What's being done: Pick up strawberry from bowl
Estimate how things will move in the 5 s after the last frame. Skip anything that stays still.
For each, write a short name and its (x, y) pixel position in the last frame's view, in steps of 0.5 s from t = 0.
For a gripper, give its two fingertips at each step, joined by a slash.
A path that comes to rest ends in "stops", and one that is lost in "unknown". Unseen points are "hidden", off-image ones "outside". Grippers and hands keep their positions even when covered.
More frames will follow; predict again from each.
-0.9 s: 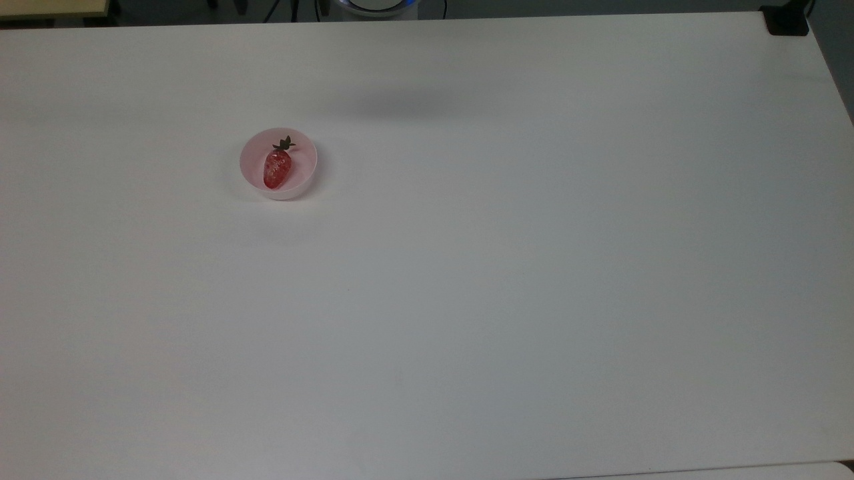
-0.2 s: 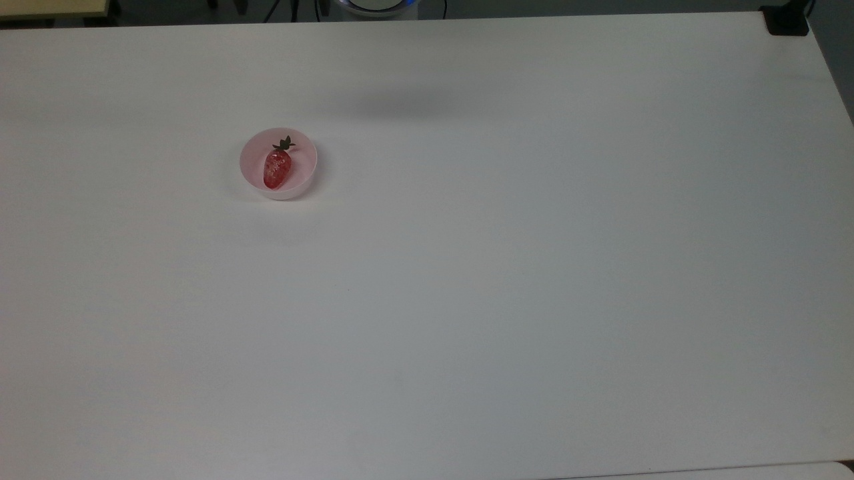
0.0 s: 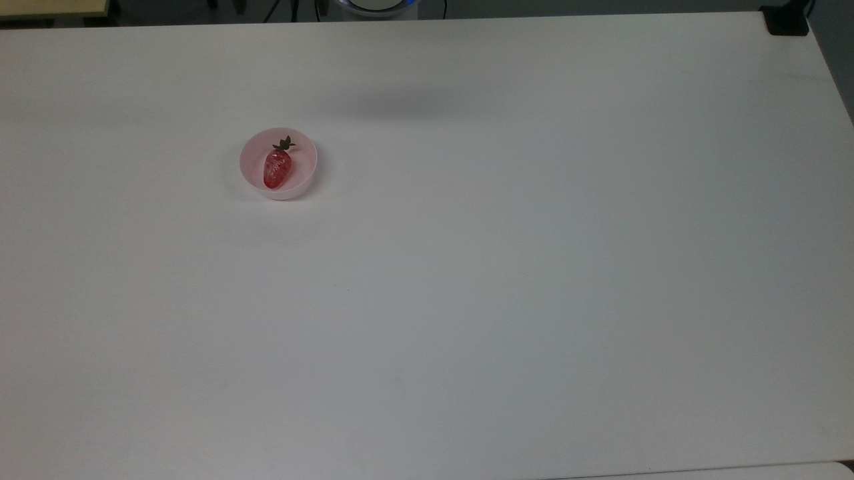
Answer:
red strawberry: (278, 165) (278, 165) (278, 165) (278, 165) (278, 165) (275, 167) (272, 167) (239, 132) (187, 122) (166, 139) (185, 166)
gripper: (244, 9)/(319, 9) (214, 25)/(288, 20) (224, 106)/(286, 106) (250, 138)/(295, 150) (259, 160)/(298, 174) (269, 172)/(297, 182) (270, 174)/(292, 182) (241, 136)/(266, 142) (170, 107)/(195, 110) (161, 150)/(185, 153) (179, 174)/(207, 176)

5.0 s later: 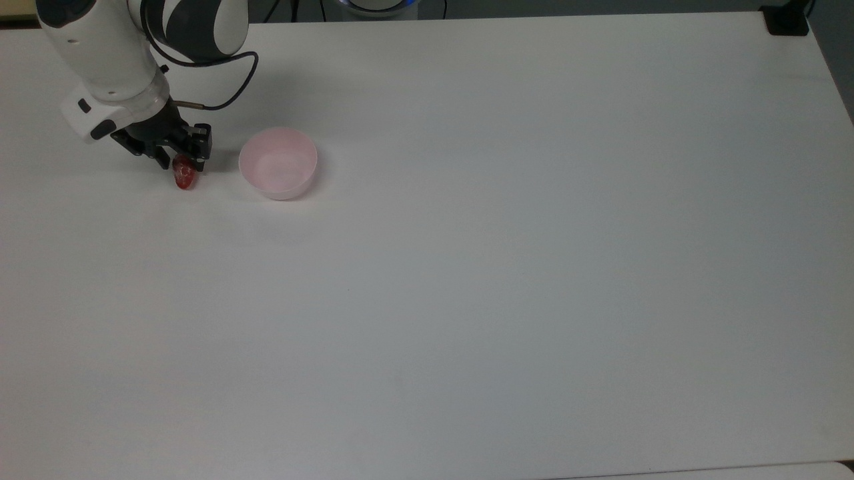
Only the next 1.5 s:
gripper: (177, 174)/(207, 176) (149, 131)/(206, 138) (201, 10)/(267, 17) (241, 14)/(312, 19)

